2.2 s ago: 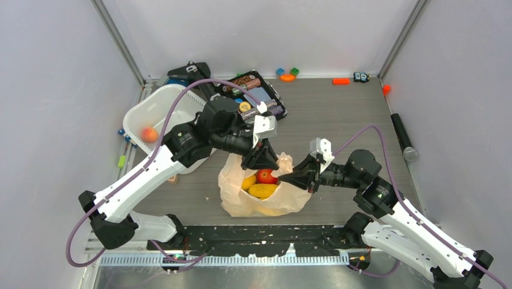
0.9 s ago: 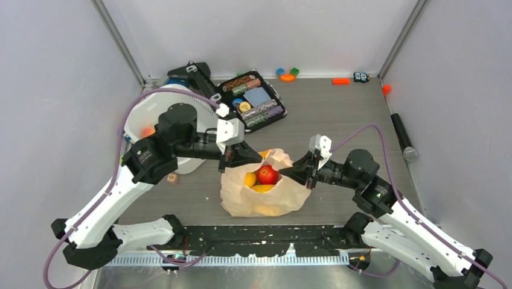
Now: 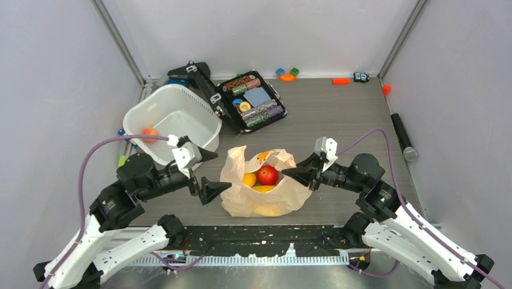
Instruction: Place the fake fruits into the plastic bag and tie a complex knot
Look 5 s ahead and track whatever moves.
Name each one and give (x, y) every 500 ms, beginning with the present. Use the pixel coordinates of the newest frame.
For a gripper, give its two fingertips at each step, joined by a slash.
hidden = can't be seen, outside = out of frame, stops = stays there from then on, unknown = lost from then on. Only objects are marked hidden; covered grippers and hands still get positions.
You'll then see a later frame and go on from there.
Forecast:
robot's left gripper: (220, 155)/(233, 182) (230, 154)/(241, 172) (250, 167)/(250, 168) (260, 169)/(260, 169) (257, 182)/(257, 182) (256, 179)/(257, 189) (257, 176)/(258, 191) (258, 180)/(258, 181) (259, 182)/(259, 183) stops
robot's right gripper: (282, 170)/(283, 170) (282, 172)/(283, 171) (281, 174)/(281, 174) (275, 183)/(275, 183) (270, 184)/(270, 184) (267, 185)/(267, 185) (262, 188)/(262, 187) (262, 189)/(263, 181) (277, 190)/(280, 169) (267, 192)/(270, 174) (264, 184)/(265, 183)

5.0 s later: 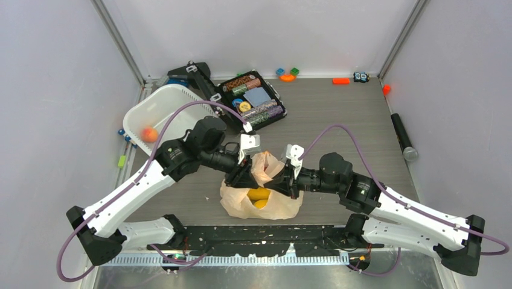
yellow fake mango: (258, 194) (258, 194) (258, 194) (258, 196) (257, 199) (258, 200) (258, 200) (258, 198) (258, 200) (258, 204) (258, 204)
robot's left gripper: (259, 181)/(259, 187) (261, 182)/(261, 195) (261, 187)/(261, 187) (261, 192)/(261, 192) (262, 195)/(262, 195) (262, 196)/(262, 197) (262, 196)/(262, 197) (262, 192)/(262, 193) (261, 196)/(261, 197) (261, 201)/(261, 201) (261, 201)/(261, 201)
robot's right gripper: (265, 184)/(265, 184) (265, 183)/(265, 183) (267, 189)/(271, 173) (269, 183)/(273, 158) (262, 178)/(259, 156) (261, 182)/(258, 165) (261, 174)/(261, 173) (268, 175)/(268, 175) (270, 185)/(269, 161) (261, 185)/(257, 164) (262, 188)/(258, 177)

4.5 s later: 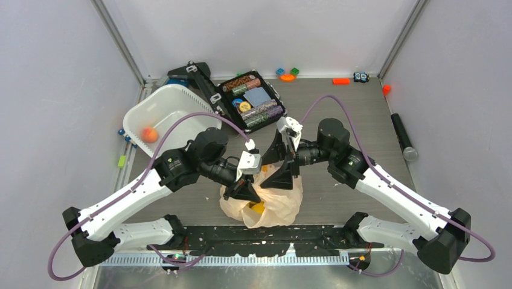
robot's left gripper: (261, 201)/(261, 201) (261, 201)/(261, 201) (261, 195)/(261, 196) (261, 188)/(261, 189) (258, 185)/(258, 185) (253, 184)/(253, 184) (250, 183)/(250, 185) (253, 184)/(255, 188) (255, 182)/(258, 187) (257, 183)/(257, 183) (255, 183)/(255, 183)
robot's right gripper: (261, 186)/(257, 164) (262, 188)/(258, 177) (265, 180)/(265, 180) (272, 178)/(272, 177) (254, 194)/(254, 193) (249, 185)/(249, 185) (251, 187)/(251, 186) (253, 188)/(253, 188) (254, 190)/(254, 189) (254, 191)/(254, 190) (268, 193)/(279, 170)

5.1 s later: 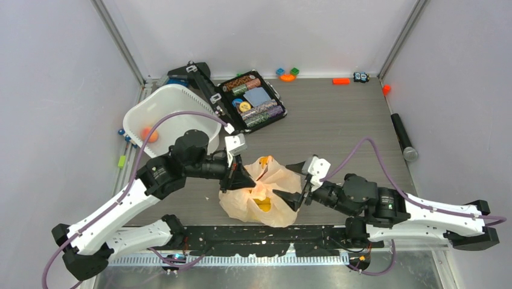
robot's left gripper: (255, 183)/(255, 183) (258, 182)/(258, 183) (258, 179)/(258, 179) (258, 180)/(258, 181) (259, 179)/(259, 180) (258, 176)/(258, 177) (255, 173)/(255, 174) (252, 172)/(252, 173) (255, 169)/(255, 170) (253, 170)/(253, 171) (255, 177)/(256, 177)
robot's right gripper: (272, 190)/(284, 167) (266, 191)/(278, 168) (261, 194)/(273, 170) (260, 185)/(276, 162) (271, 166)/(276, 159) (275, 164)/(275, 163) (274, 168)/(275, 167) (282, 176)/(301, 155) (284, 167)/(290, 164) (258, 174)/(262, 178) (258, 172)/(261, 179)

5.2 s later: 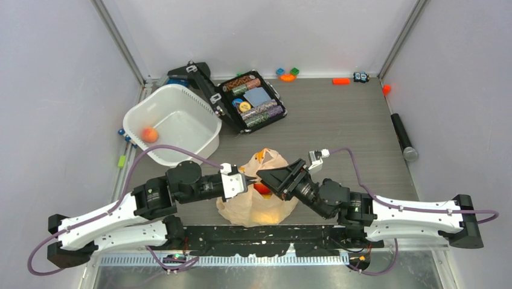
translucent peach plastic bag: (258, 191) (258, 192) (259, 190) (263, 182) (264, 170) (254, 180) (251, 191) stops
red fake apple: (263, 187) (264, 190) (266, 188) (270, 178) (274, 162) hidden hidden hidden hidden hidden hidden
robot's left gripper: (257, 180)/(257, 181) (259, 185)/(259, 186) (261, 188)/(261, 188) (251, 169)/(259, 201) (225, 156)/(241, 182) (232, 168)/(247, 184) (249, 173)/(260, 182) (252, 173)/(262, 180) (258, 169)/(269, 177) (271, 167)/(283, 177) (249, 164)/(262, 177)
robot's right gripper: (258, 171)/(261, 178) (256, 175)/(258, 181) (256, 177)/(257, 178) (269, 159)/(269, 159) (257, 137)/(257, 137) (255, 171)/(255, 170) (257, 178)/(257, 178) (258, 178)/(258, 178) (259, 181)/(259, 181) stops

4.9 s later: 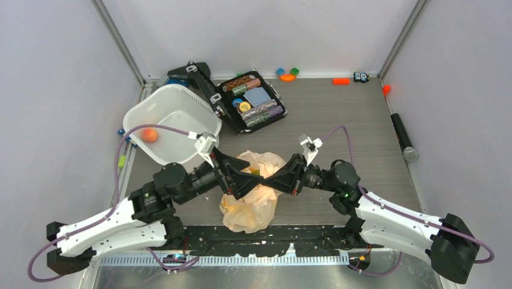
robot's left gripper: (251, 163)/(264, 177) (251, 177)/(260, 187) (262, 179)/(271, 188) (261, 183)/(266, 189) (263, 182)/(265, 185) (260, 180)/(262, 183) (261, 181)/(262, 182) (261, 182)/(261, 182) stops
robot's right gripper: (262, 181)/(262, 181) (263, 182)/(263, 181) (264, 182)/(264, 182) (264, 183)/(264, 182) (264, 183)/(264, 182) (263, 183)/(263, 182) (264, 183)/(263, 183) (264, 183)/(264, 183) (271, 189)/(270, 178) (287, 194)/(290, 185) (278, 207)/(280, 200)

